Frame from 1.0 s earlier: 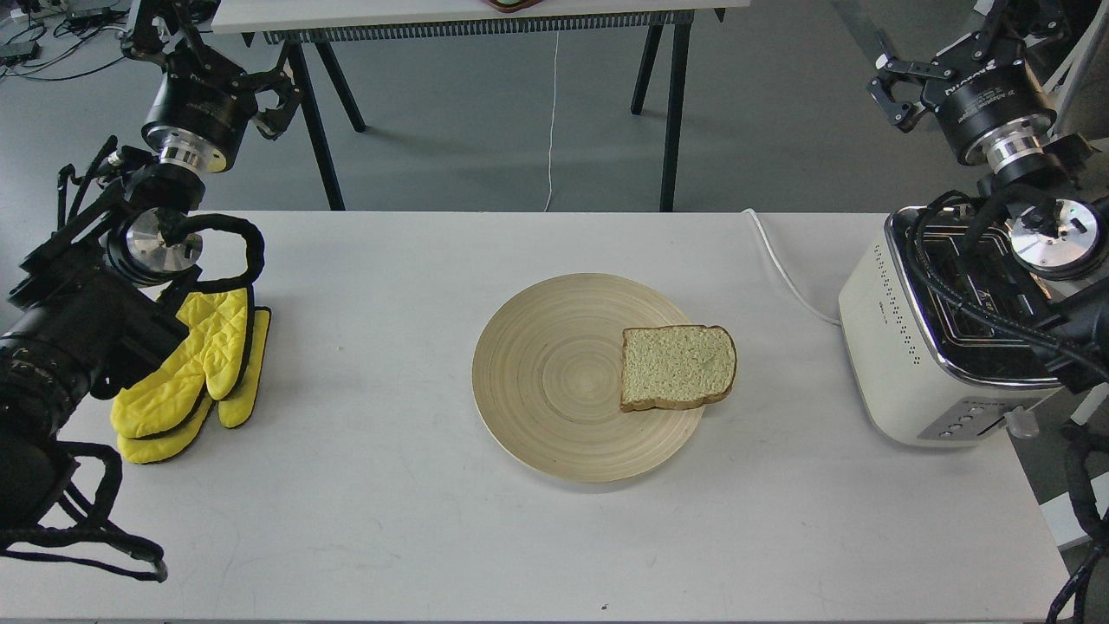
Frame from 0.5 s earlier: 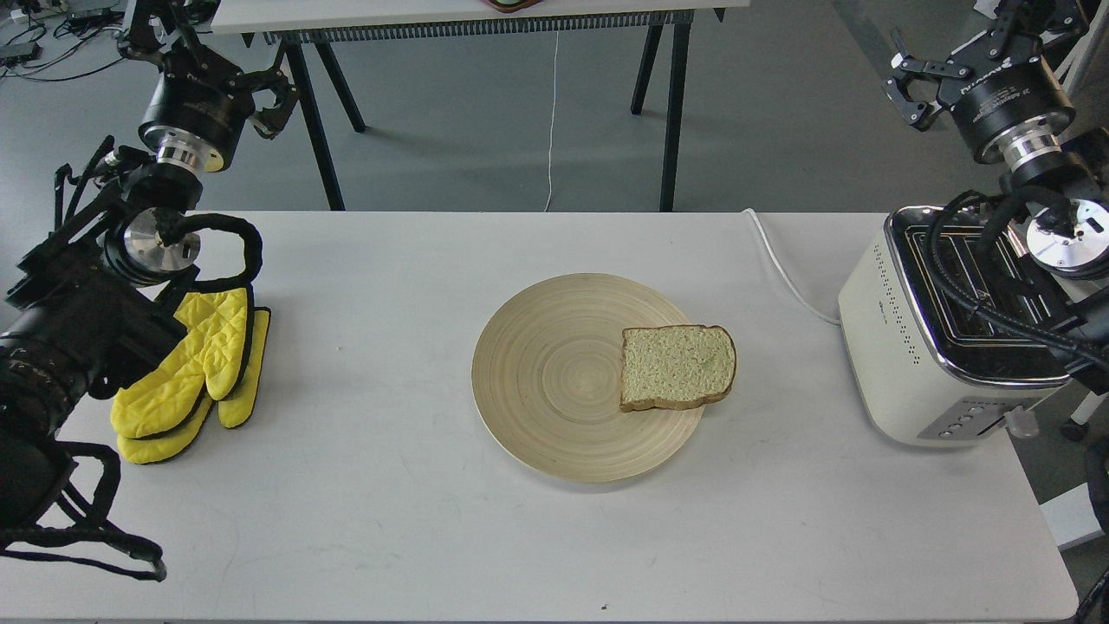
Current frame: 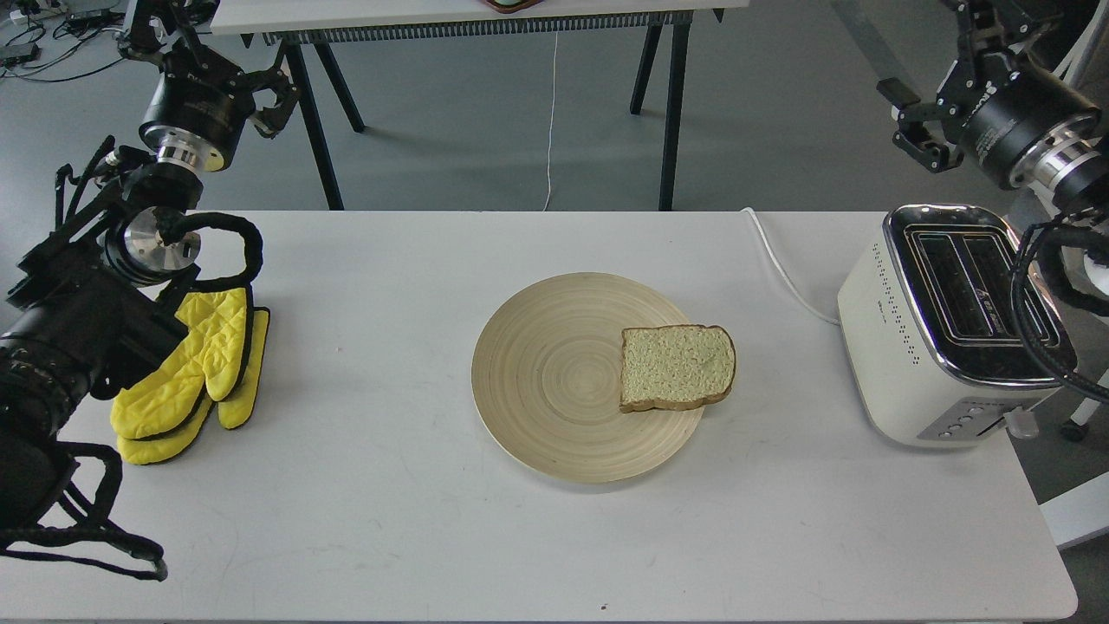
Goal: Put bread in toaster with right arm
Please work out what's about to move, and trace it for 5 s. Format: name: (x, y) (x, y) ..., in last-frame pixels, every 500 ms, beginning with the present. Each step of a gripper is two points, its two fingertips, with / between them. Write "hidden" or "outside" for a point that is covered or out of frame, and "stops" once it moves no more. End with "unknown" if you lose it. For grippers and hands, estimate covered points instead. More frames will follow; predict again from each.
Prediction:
slice of bread: (677, 367) (677, 367) (677, 367) (677, 367) (674, 366) (673, 363) (734, 302) (955, 225) (1020, 252) (979, 284) (970, 284)
robot's right gripper: outside/(888, 84) (779, 211)/(789, 265) (759, 308)/(777, 350) (725, 338)/(742, 367) (724, 348)/(731, 360) (723, 350)/(724, 352) (785, 272)/(787, 274) (1038, 187)/(1041, 188) (1088, 217)/(1091, 218) (1009, 255)/(1031, 264) (983, 172)/(1039, 204)

